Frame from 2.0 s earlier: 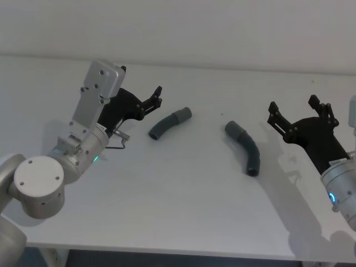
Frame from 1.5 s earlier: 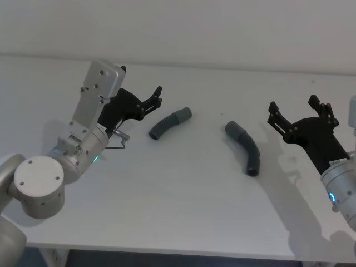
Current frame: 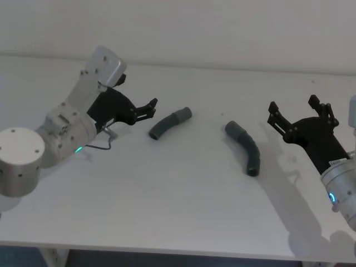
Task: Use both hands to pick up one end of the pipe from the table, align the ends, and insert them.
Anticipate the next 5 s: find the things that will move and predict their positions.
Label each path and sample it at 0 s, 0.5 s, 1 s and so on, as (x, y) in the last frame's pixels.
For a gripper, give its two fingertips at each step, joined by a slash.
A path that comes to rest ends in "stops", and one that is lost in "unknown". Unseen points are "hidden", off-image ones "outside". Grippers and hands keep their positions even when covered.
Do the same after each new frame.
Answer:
robot's left gripper: (126, 77)/(155, 101) (141, 78)/(168, 103) (147, 85)/(174, 107) (154, 90)/(179, 111) (158, 96)/(182, 117) (159, 98)/(183, 119) (162, 100)/(185, 120) (164, 103)/(188, 123) (169, 108)/(185, 122) (172, 112)/(181, 119) (172, 112)/(181, 119)
robot's right gripper: (272, 104)/(311, 96) (272, 104)/(311, 96) (272, 104)/(311, 96) (272, 104)/(311, 96) (272, 104)/(311, 96) (272, 104)/(311, 96) (272, 104)/(311, 96) (272, 104)/(311, 96) (272, 104)/(311, 96) (272, 104)/(311, 96) (265, 106)/(303, 96)

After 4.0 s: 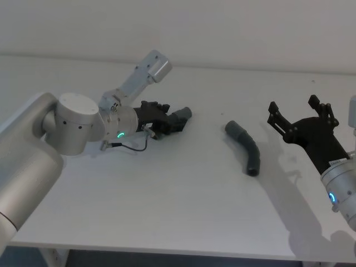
gray pipe with white connector: (172, 121) (173, 120) (173, 120) (173, 120) (173, 120) (173, 120) (173, 120) (173, 120) (173, 120) (173, 120) (177, 114)
gray curved pipe: (246, 146) (246, 146) (246, 146) (246, 146) (246, 146) (246, 146) (246, 146) (245, 146) (243, 147) (243, 147) (244, 139)
robot's left gripper: (169, 108)/(185, 122) (172, 112)/(181, 119) (172, 112)/(181, 119) (172, 112)/(181, 119) (172, 112)/(181, 119) (172, 112)/(181, 119) (172, 112)/(181, 119) (172, 112)/(181, 119) (172, 112)/(181, 119) (172, 112)/(181, 119) (174, 106)/(183, 114)
robot's right gripper: (272, 104)/(311, 96) (272, 104)/(311, 96) (265, 106)/(303, 96) (236, 123)/(272, 110) (228, 135)/(262, 123) (227, 144)/(261, 133) (228, 147)/(260, 136) (229, 147)/(259, 137) (236, 144)/(252, 139) (242, 143)/(247, 141) (243, 135)/(248, 133)

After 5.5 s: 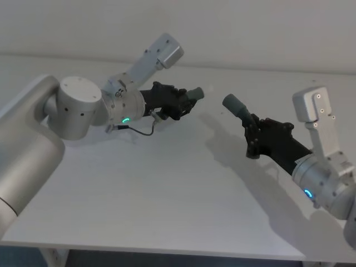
gray pipe with white connector: (185, 100) (185, 103) (183, 102) (184, 106) (185, 112) (187, 116) (187, 118) (189, 120) (189, 120) (192, 122) (193, 125)
gray curved pipe: (245, 122) (248, 124) (247, 128) (247, 133) (247, 138) (247, 142) (246, 142) (248, 140) stops
robot's left gripper: (186, 93)/(194, 102) (189, 96)/(195, 106) (185, 94)/(190, 106) (189, 99)/(192, 111) (188, 106)/(191, 118) (188, 109)/(190, 122) (189, 112)/(191, 124) (190, 115)/(192, 127) (190, 113)/(192, 125) (194, 115)/(196, 127) (196, 120)/(197, 132)
robot's right gripper: (245, 118)/(250, 116) (248, 121)/(252, 117) (247, 128)/(250, 124) (245, 134)/(248, 129) (246, 140)/(249, 135) (245, 142)/(248, 138) (244, 141)/(248, 137) (246, 139)/(249, 135) (246, 138)/(249, 133) stops

